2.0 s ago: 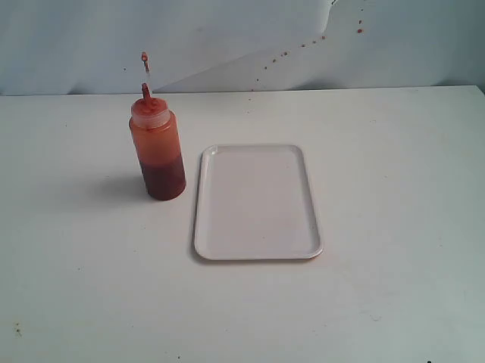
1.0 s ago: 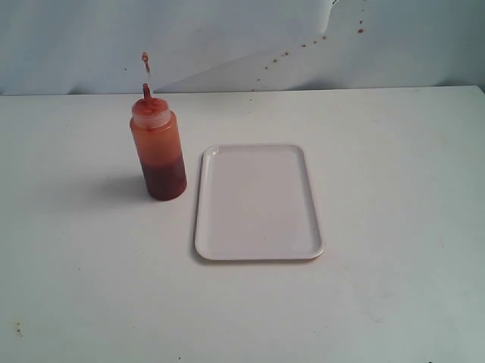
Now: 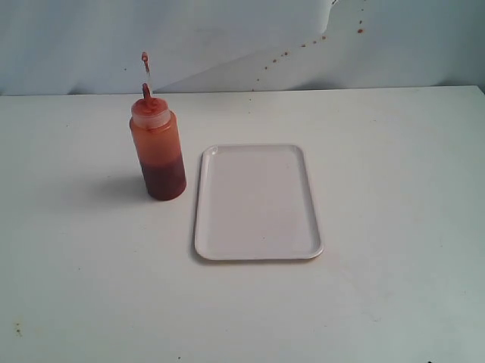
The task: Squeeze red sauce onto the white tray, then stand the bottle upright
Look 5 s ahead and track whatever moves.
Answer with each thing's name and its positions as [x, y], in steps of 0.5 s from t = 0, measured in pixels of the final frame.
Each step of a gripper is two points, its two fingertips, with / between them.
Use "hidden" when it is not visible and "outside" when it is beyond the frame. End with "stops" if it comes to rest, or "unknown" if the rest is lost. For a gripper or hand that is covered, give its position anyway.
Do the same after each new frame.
robot's left gripper: outside outside outside [129, 158]/[129, 158] [148, 181]/[149, 181] [130, 167]/[169, 194] [144, 168]/[178, 193] [152, 155]/[185, 180] [172, 151]/[202, 179] [171, 151]/[203, 176] [172, 157]/[195, 172]

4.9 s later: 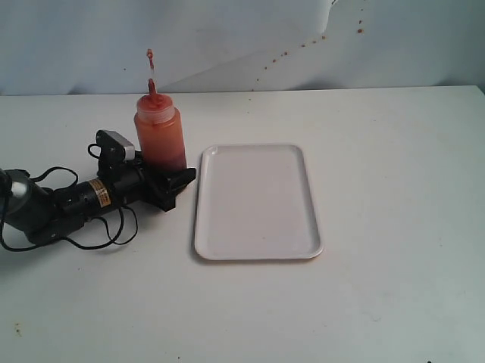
red sauce squeeze bottle: [161, 144] [171, 149] [180, 156] [171, 132] [182, 139] [194, 147] [202, 150] [195, 142] [193, 149] [200, 152] [205, 153]
robot's left gripper: [172, 157]/[195, 172] [180, 159]/[200, 180] [189, 163]/[204, 191] [186, 136]/[202, 170] [191, 145]/[201, 188] [216, 130]/[221, 176] [178, 97]/[185, 139] [168, 91]/[174, 132] [168, 100]/[167, 138] [170, 99]/[170, 138] [184, 99]/[182, 137]
robot's right gripper: outside outside outside outside outside outside [397, 109]/[397, 109] [253, 114]/[311, 73] [204, 161]/[249, 102] [196, 172]/[242, 113] [192, 204]/[231, 145]

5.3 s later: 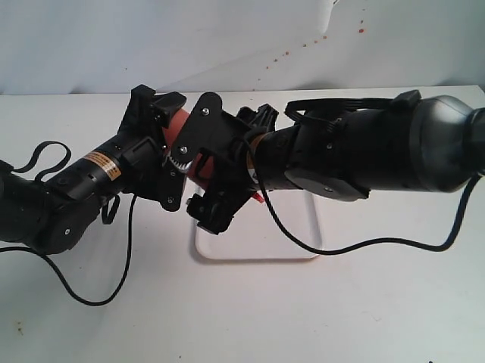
red sauce squeeze bottle: [206, 153] [208, 145] [210, 141] [215, 143] [221, 144] [221, 144] [221, 143] [220, 144] stops
robot's left gripper: [183, 99]/[180, 136] [178, 91]/[176, 129] [177, 91]/[176, 128] [200, 101]/[188, 134] [207, 103]/[190, 131] [206, 102]/[189, 130] [204, 101]/[187, 129] stops
robot's right gripper: [193, 201]/[227, 138] [202, 175]/[243, 127] [204, 167]/[236, 131] [212, 181]/[242, 139] [227, 173]/[259, 133] [225, 171]/[258, 131] [222, 172]/[266, 128] [223, 171]/[269, 128] [200, 184]/[231, 122] [197, 188]/[224, 126] [193, 184]/[221, 125]

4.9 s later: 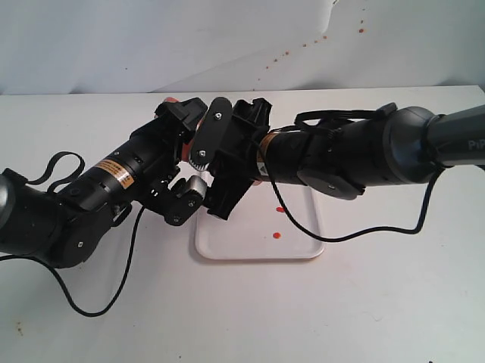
robot's right gripper: [193, 186]/[219, 125] [204, 173]/[222, 133] [204, 173]/[222, 133] [206, 174]/[223, 134] [204, 185]/[228, 125] [206, 171]/[225, 132] [206, 171]/[225, 132] [206, 171]/[225, 132] [206, 171]/[224, 132] [207, 183]/[237, 126] [227, 170]/[265, 115]

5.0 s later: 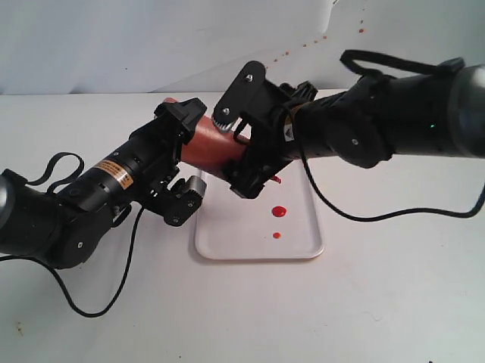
red sauce squeeze bottle: [217, 147] [217, 148] [217, 148] [217, 148] [215, 153] [213, 157] [211, 162] [216, 186] [212, 171] [207, 161] [194, 166]
robot's left gripper: [203, 106]/[186, 134] [203, 106]/[186, 134] [203, 106]/[186, 134] [203, 106]/[186, 135] [202, 106]/[186, 135] [191, 104]/[177, 136] [195, 120]/[180, 151] [204, 143]/[186, 171] [201, 138]/[185, 167] [180, 128]/[182, 166] [155, 157]/[176, 196]
robot's right gripper: [227, 170]/[265, 115] [250, 107]/[295, 75] [306, 113]/[307, 112] [355, 182]/[355, 182] [392, 209]/[392, 209] stops

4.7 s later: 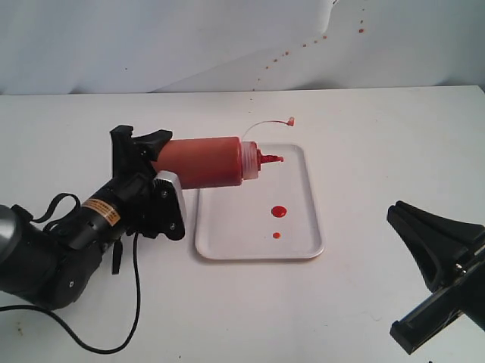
red sauce squeeze bottle: [200, 163] [190, 168] [168, 155] [145, 142] [146, 144] [152, 146] [152, 146] [153, 148] [155, 150] [157, 153] [159, 156]
robot's left gripper: [170, 135]/[180, 174] [151, 163]/[177, 200] [153, 160]/[185, 193] [125, 143]/[155, 176] [141, 149]/[166, 186] [142, 149]/[167, 186] [142, 149]/[167, 186] [145, 151]/[168, 189] [145, 151]/[168, 189] [152, 151]/[173, 190] [155, 161]/[175, 196]
robot's right gripper: [391, 209]/[391, 209] [391, 209]/[391, 209] [391, 209]/[391, 209] [391, 209]/[391, 209] [356, 214]/[361, 210] [261, 198]/[327, 170] [191, 191]/[250, 163] [185, 188]/[243, 149] [184, 189]/[241, 152] [126, 163]/[186, 125] [141, 138]/[186, 117]

